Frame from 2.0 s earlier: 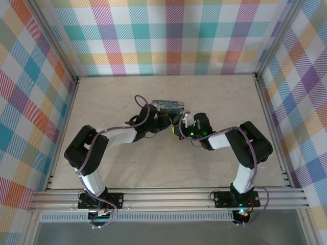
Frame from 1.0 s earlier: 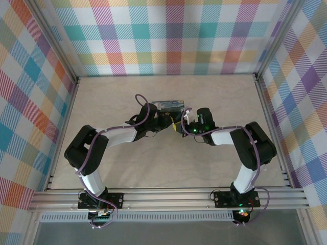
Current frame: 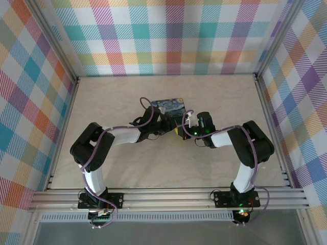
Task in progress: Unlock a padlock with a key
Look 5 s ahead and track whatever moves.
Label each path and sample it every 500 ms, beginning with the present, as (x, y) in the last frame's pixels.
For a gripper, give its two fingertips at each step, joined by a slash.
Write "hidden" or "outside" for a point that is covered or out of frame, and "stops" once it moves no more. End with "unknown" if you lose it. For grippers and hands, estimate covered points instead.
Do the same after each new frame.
robot's left gripper: (173, 124)/(177, 123) (166, 126)/(174, 122) (167, 128)/(173, 123) (169, 129)/(174, 124) (171, 129)/(175, 125) (175, 127)/(178, 124) stops
robot's right gripper: (177, 128)/(177, 128) (178, 130)/(178, 130) (178, 132)/(178, 132) (177, 132)/(177, 132) (177, 132)/(177, 132) (177, 132)/(177, 132) (177, 130)/(179, 131) (182, 128)/(186, 131) (188, 118)/(202, 118) (193, 117)/(211, 111) (189, 123)/(204, 111)

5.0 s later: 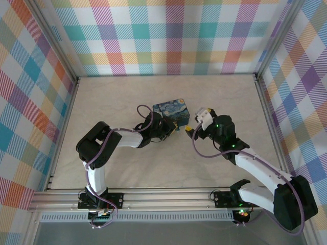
robot's right gripper: (189, 123)/(204, 111) (183, 137)/(192, 121) (181, 139)/(186, 126) (180, 137)/(184, 128) (178, 132)/(181, 126) (179, 130)/(180, 127) (180, 128)/(180, 128) stops

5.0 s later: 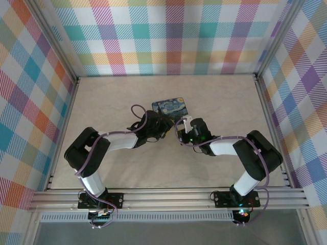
blue Starry Night tin box: (170, 113) (171, 113) (172, 114) (172, 114) (172, 114) (173, 115) (173, 118) stops
small blue padlock: (176, 127) (178, 127) (180, 129) (179, 130) (177, 131) (177, 132) (179, 134) stops
small silver key: hidden (180, 131) (182, 133) (179, 134) (177, 135) (177, 136) stops
robot's left gripper: (171, 126)/(174, 122) (153, 121)/(160, 115) (142, 122)/(152, 114) (139, 109)/(149, 102) (144, 103)/(154, 97) (151, 108)/(160, 104) (152, 114)/(160, 110) (149, 117)/(157, 113) (154, 114)/(162, 111) (168, 119)/(176, 115) (169, 120)/(177, 117)
robot's right gripper: (179, 130)/(179, 130) (182, 129)/(182, 129) (185, 131)/(185, 131) (184, 131)/(186, 132) (183, 128)/(190, 131) (180, 127)/(191, 131) (182, 125)/(191, 129) (180, 126)/(188, 128) (179, 125)/(186, 127) (178, 124)/(185, 126) (177, 123)/(183, 126)

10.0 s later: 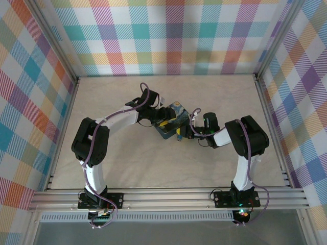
small blue padlock: (179, 137) (180, 137) (180, 138) (180, 138) (180, 137) (181, 135) (184, 131) (189, 133) (191, 148) (187, 161) (184, 164)
small silver key: (179, 140) (179, 141) (179, 141) (179, 141) (179, 141) (180, 138) (182, 135) (186, 137) (189, 153) (186, 166) (183, 170)
robot's left gripper: (169, 120)/(177, 116) (169, 120)/(177, 116) (169, 120)/(177, 116) (169, 120)/(177, 116) (169, 120)/(177, 117) (169, 120)/(177, 117) (170, 119)/(178, 116) (164, 115)/(175, 112) (143, 109)/(158, 107) (130, 110)/(147, 108) (129, 111)/(147, 109)
robot's right gripper: (177, 129)/(179, 129) (178, 130)/(179, 130) (179, 131)/(181, 131) (179, 132)/(180, 131) (183, 131)/(183, 131) (184, 129)/(184, 129) (188, 126)/(188, 126) (192, 126)/(192, 126) (195, 140)/(195, 140) (189, 156)/(189, 156) (186, 159)/(186, 159)

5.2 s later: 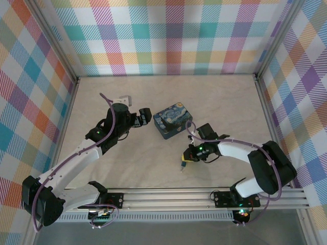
robot's left gripper: (129, 111)/(147, 109) (129, 111)/(147, 109) (127, 111)/(145, 109) (123, 112)/(142, 109) (119, 112)/(138, 109) (112, 116)/(130, 111) (109, 119)/(127, 114) (107, 120)/(125, 114) (101, 119)/(119, 112) (92, 123)/(111, 118) (97, 122)/(115, 120)
robot's right gripper: (184, 158)/(184, 158) (183, 157)/(184, 157) (183, 152)/(188, 152) (192, 138)/(202, 136) (199, 135)/(217, 133) (212, 126)/(230, 125) (211, 122)/(228, 120) (213, 118)/(231, 116) (218, 116)/(235, 116) stops

